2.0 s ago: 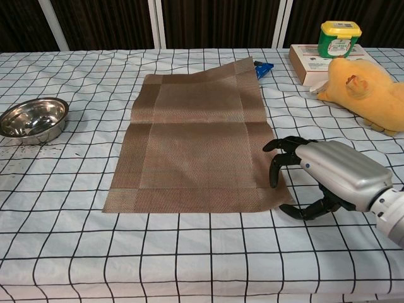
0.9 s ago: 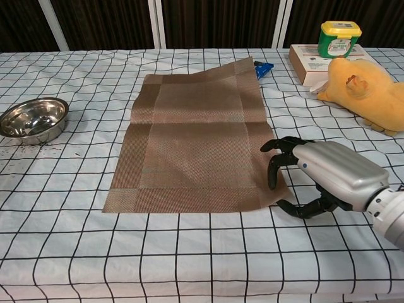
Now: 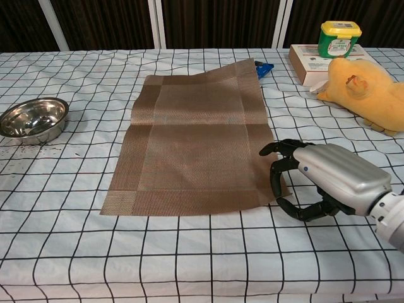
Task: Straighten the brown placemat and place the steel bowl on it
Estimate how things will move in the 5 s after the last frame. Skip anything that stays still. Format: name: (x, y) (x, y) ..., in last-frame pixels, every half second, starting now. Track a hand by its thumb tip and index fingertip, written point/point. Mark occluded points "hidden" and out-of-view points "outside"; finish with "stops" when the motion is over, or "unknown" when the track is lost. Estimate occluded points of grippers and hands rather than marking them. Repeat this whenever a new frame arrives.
brown placemat: (198, 141) (208, 153) (242, 155) (285, 149) (309, 142) (312, 148) stops
right robot hand: (278, 201)/(278, 196) (304, 204)/(302, 199) (365, 151)/(364, 147) (399, 100)/(398, 95) outside outside outside outside outside outside outside
left robot hand: outside outside outside outside outside outside outside outside (22, 111)/(63, 35) (112, 142)/(159, 88) (144, 151)/(192, 99)

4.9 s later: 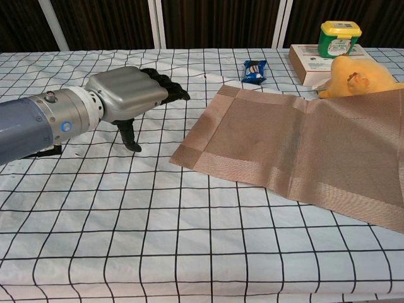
brown placemat: (311, 150) (311, 150) (311, 150) (313, 150) (314, 150) (314, 149) (314, 149) (300, 155) (242, 159) (255, 172) (257, 174)
left robot hand: (140, 150)/(188, 98) (160, 155)/(207, 105) (167, 158)/(217, 112) (182, 157)/(232, 109) (199, 151)/(239, 118) (202, 146)/(212, 132) (201, 137)/(205, 134) (184, 127)/(188, 124) (120, 116)/(126, 112) (153, 158)/(159, 155) (147, 189)/(153, 187)

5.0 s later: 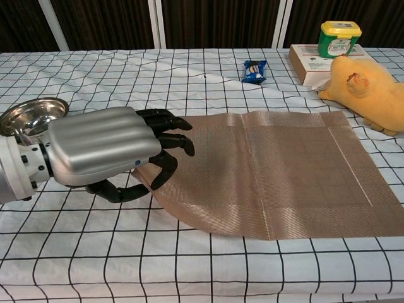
brown placemat: (257, 174) (251, 177) (246, 180) (244, 183) stops
steel bowl: (33, 121) (33, 121) (33, 121) (33, 121) (33, 121) (33, 121) (33, 121) (33, 121) (33, 121) (37, 119) (56, 109)
left robot hand: (147, 189)/(153, 187) (131, 201)/(140, 198) (122, 205)/(132, 202) (103, 225)/(159, 190) (85, 206)/(156, 147) (50, 149)/(103, 94) (15, 123)/(40, 91) (18, 143)/(35, 120) (20, 145)/(30, 127) (29, 141)/(35, 128) (36, 120)/(40, 113)

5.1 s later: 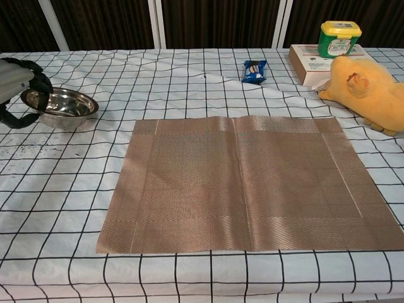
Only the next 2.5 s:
steel bowl: (60, 107) (126, 66) (212, 110) (218, 157) stops
left robot hand: (37, 116)/(41, 110) (100, 77)/(103, 71) (182, 119)/(187, 114) (186, 177)/(206, 150) (146, 150)/(187, 83) outside

